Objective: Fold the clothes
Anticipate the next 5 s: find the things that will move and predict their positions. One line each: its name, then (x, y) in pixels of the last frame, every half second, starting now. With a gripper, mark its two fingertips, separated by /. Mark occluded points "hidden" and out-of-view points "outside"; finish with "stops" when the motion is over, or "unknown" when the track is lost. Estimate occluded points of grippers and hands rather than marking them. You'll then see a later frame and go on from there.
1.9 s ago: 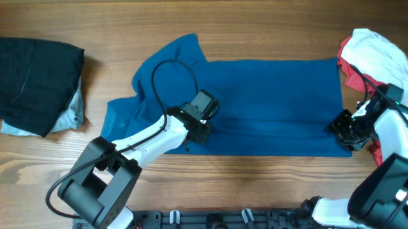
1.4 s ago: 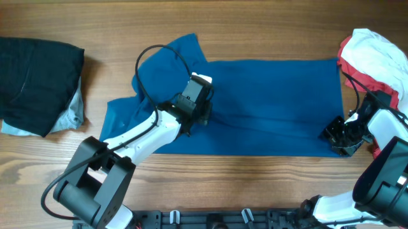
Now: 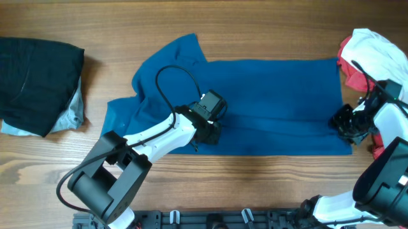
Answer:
robot's left gripper: (209, 135)/(212, 136) (209, 135)/(212, 136) (208, 135)/(213, 136) (200, 145)/(206, 146) (199, 158)/(203, 159) (171, 99)/(196, 98) (139, 41)/(159, 35) (148, 58)/(162, 55) (159, 65)/(159, 65) (152, 70)/(152, 70) (142, 70)/(142, 70)
robot's right gripper: (328, 125)/(336, 134) (335, 121)/(335, 121) (330, 112)/(336, 120) (319, 136)/(324, 140) (329, 147)/(333, 152) (329, 103)/(347, 116) (303, 101)/(329, 111) (303, 101)/(329, 110) (316, 94)/(332, 101) (312, 66)/(329, 75) (318, 48)/(335, 54)

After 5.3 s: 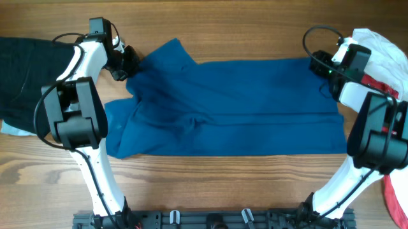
blue t-shirt: (226, 107) (225, 109) (224, 111) (222, 116) (221, 123) (221, 130) (224, 134) (222, 134) stops
robot's left gripper: (142, 70)/(142, 70) (142, 70)/(142, 70) (140, 72)/(140, 72) (135, 89)/(135, 89) (127, 102)/(127, 102) (149, 135)/(149, 135) (136, 148)/(138, 148) (132, 118)/(149, 112) (142, 108)/(161, 103) (138, 112)/(151, 109) (151, 94)/(151, 94)
robot's right gripper: (313, 55)/(331, 63) (320, 60)/(321, 61) (334, 68)/(334, 68) (337, 101)/(338, 102) (338, 122)/(338, 122) (360, 127)/(360, 127) (358, 134)/(361, 137) (333, 121)/(338, 124) (316, 132)/(320, 135) stops

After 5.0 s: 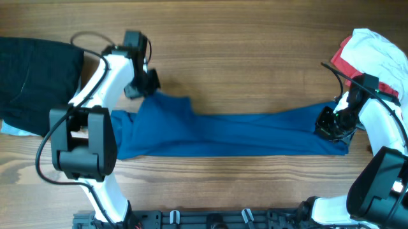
blue t-shirt: (220, 132) (209, 119) (222, 128) (222, 129) (223, 130) stops
robot's left gripper: (151, 94)/(151, 94) (147, 49)/(147, 49) (138, 103)/(139, 103) (144, 126)/(144, 126) (149, 122)/(149, 122) (174, 121)/(176, 121) (176, 124)/(178, 124) stops
robot's right gripper: (315, 133)/(319, 135) (315, 133)/(319, 135) (315, 134)/(319, 136) (315, 134)/(319, 136) (317, 135)/(320, 138) (318, 143)/(321, 145) (323, 142)/(335, 150) (319, 146)/(331, 155) (323, 145)/(323, 145) (369, 88)/(369, 88) (332, 90)/(345, 98)

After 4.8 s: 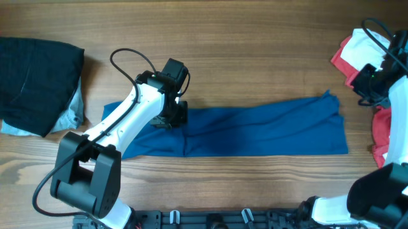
robot's left gripper: (176, 125)/(177, 125) (176, 125)/(177, 125) (176, 125)/(177, 125) (176, 125)/(177, 125) (176, 125)/(177, 125) (175, 128)/(176, 128) (173, 130)/(174, 130) (169, 130)/(172, 130) (166, 131)/(173, 131) (164, 116)/(171, 115) (131, 101)/(156, 96)
robot's right gripper: (357, 89)/(364, 94) (322, 91)/(336, 99) (319, 85)/(331, 92) (318, 85)/(328, 92) (324, 91)/(325, 91) (338, 119)/(338, 119) (352, 138)/(352, 138) (350, 139)/(358, 143) (327, 125)/(335, 130) (326, 125)/(334, 130) (321, 122)/(339, 134)

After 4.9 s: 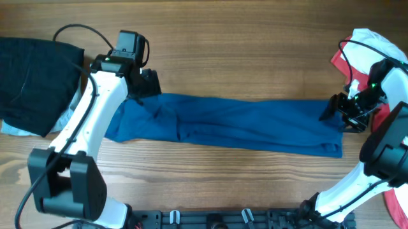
blue t-shirt: (225, 123) (224, 123) (220, 119) (215, 114) (213, 114) stops
robot's left gripper: (131, 93)/(155, 89) (135, 104)/(160, 99) (131, 102)/(155, 96) (120, 105)/(144, 97) (120, 106)/(144, 98) (120, 108)/(144, 100) stops
robot's right gripper: (321, 119)/(338, 130) (322, 129)/(334, 136) (346, 103)/(346, 104) (286, 89)/(287, 89) (242, 106)/(263, 106) (263, 102)/(280, 104) (239, 82)/(254, 85) (248, 81)/(262, 83) (249, 120)/(265, 121) (247, 116)/(247, 116) (223, 130)/(230, 128)

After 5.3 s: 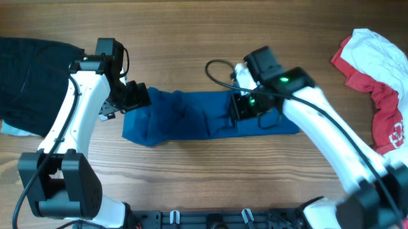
blue t-shirt: (211, 114) (211, 114) (221, 114) (177, 105) (184, 102) (191, 101) (195, 101) (190, 93) (198, 97) (202, 101) (207, 105)
robot's left gripper: (117, 114)/(147, 105) (135, 120)/(162, 112) (166, 118)/(168, 118) (121, 98)/(122, 97) (129, 88)/(130, 88) (175, 77)/(176, 77) (179, 80)/(181, 80) (153, 60)/(154, 60) (188, 70)/(189, 70) (203, 79)/(204, 79) (201, 87)/(220, 92)
robot's right gripper: (229, 112)/(239, 110) (258, 105)/(278, 105) (259, 105)/(279, 105) (273, 96)/(291, 97) (244, 108)/(253, 108) (238, 107)/(247, 107) (238, 107)/(247, 107) (237, 108)/(246, 108) (237, 109)/(246, 109) (250, 113)/(256, 114) (264, 96)/(274, 98)

